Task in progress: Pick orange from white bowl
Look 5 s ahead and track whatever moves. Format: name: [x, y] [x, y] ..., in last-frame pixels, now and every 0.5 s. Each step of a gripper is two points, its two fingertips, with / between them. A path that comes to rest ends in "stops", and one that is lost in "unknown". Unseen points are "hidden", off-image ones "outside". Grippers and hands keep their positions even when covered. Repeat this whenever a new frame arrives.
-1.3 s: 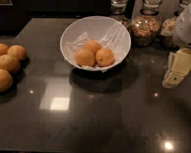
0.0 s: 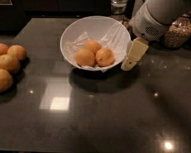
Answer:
robot gripper: [125, 68]/[129, 24] [123, 69]/[127, 26] [118, 67]/[123, 30] [110, 65]/[119, 34] [103, 63]/[115, 38] [102, 64]/[113, 39] [101, 65]/[112, 41] [99, 66]/[110, 43] [98, 67]/[109, 45] [99, 66]/[107, 48] [99, 65]/[106, 49]

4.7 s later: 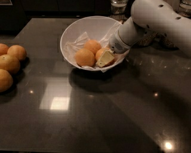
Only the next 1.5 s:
orange: [105, 57] [105, 55] [106, 45] [106, 38]
robot gripper: [99, 65]/[106, 49] [100, 63]/[106, 47] [101, 55]/[107, 37] [101, 48]/[107, 30]

